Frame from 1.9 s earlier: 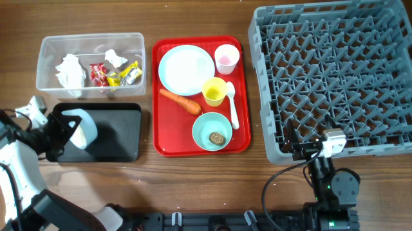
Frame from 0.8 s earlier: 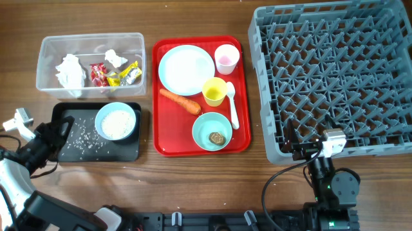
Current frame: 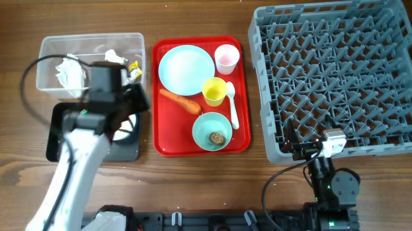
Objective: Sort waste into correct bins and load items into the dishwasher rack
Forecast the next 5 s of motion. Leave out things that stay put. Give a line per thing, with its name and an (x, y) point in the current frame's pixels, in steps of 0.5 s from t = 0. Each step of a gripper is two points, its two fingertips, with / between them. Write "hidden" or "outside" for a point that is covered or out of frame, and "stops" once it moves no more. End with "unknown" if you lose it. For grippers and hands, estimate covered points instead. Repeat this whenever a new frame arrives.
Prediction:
light blue bowl: (116, 121) (116, 121) (116, 121) (108, 120) (100, 118) (91, 116) (71, 112) (78, 113) (82, 112) (87, 112) (90, 112)
white rice: (117, 124) (117, 124) (117, 124) hidden hidden hidden (75, 122) (80, 124) (84, 131) (87, 135) (88, 134)
robot's left gripper: (134, 95)/(140, 93) (130, 112)/(138, 110) (129, 120)/(136, 117) (130, 122)/(136, 120) (129, 121)/(129, 121) (114, 106)/(114, 106) (86, 104)/(86, 104) (87, 109)/(87, 109) (84, 110)/(84, 110) (85, 108)/(85, 108) (85, 106)/(85, 106)

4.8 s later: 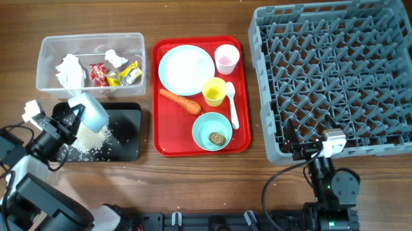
light blue bowl: (89, 112) (91, 110) (115, 100) (151, 105) (167, 115) (169, 118) (170, 122) stops
robot's left gripper: (84, 106)/(84, 106) (85, 106)/(85, 106) (110, 92)/(110, 92) (172, 99)/(172, 99) (185, 120)/(185, 120) (184, 122)/(193, 122) (185, 81)/(196, 82) (209, 117)/(221, 121) (208, 130)/(221, 135) (211, 133)/(225, 140) (209, 131)/(224, 140)

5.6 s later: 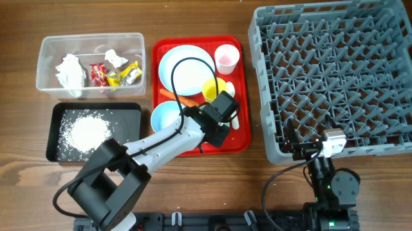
robot's left gripper: (208, 127)/(218, 133) (204, 124)/(217, 132) (208, 127)/(214, 130) (202, 119)/(220, 131) (204, 121)/(220, 131) (206, 125)/(216, 132) (211, 118)/(218, 123) (127, 95)/(137, 94) (61, 119)/(69, 111) (57, 131)/(73, 116) (111, 86)/(123, 80)

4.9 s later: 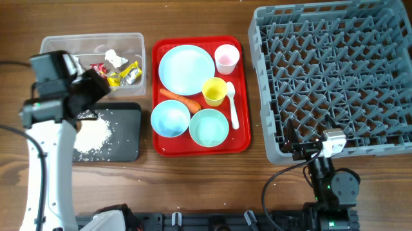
light blue bowl: (170, 119) (170, 119) (170, 119) (171, 128) (172, 135) stops
robot's left gripper: (90, 91)/(106, 80) (156, 93)/(166, 91) (156, 97)/(166, 96) (167, 110)/(177, 109) (173, 103)/(186, 103) (180, 100)/(190, 97) (186, 105)/(195, 99) (186, 109)/(194, 103) (182, 111)/(191, 105) stops

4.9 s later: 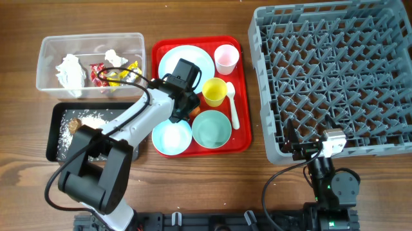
orange carrot: (181, 103) (181, 103) (179, 103) (172, 102) (139, 111) (106, 120) (82, 126) (91, 121) (100, 116) stops
robot's left gripper: (180, 112)/(191, 103) (182, 111)/(192, 102) (183, 109)/(189, 104) (181, 99)/(188, 93) (124, 104)/(129, 96) (80, 122)/(83, 112) (86, 133)/(87, 124) (97, 127)/(100, 118) (96, 139)/(103, 111) (93, 109)/(103, 80) (168, 69)/(187, 53)

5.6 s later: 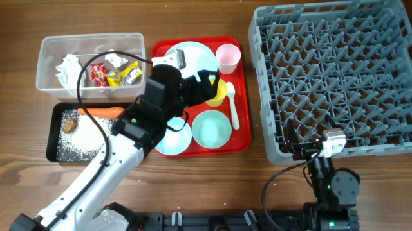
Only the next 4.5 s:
yellow cup: (214, 91) (214, 91) (214, 91) (214, 91) (214, 91) (214, 91) (214, 91) (215, 91) (200, 80) (176, 63)
robot's left gripper: (191, 82)/(216, 74) (185, 89)/(203, 83) (169, 102)/(172, 101) (168, 107)/(170, 107) (192, 85)/(200, 83) (198, 83)/(208, 81) (200, 91)/(207, 89) (200, 94)/(206, 93) (193, 83)/(193, 83) (162, 69)/(162, 69)

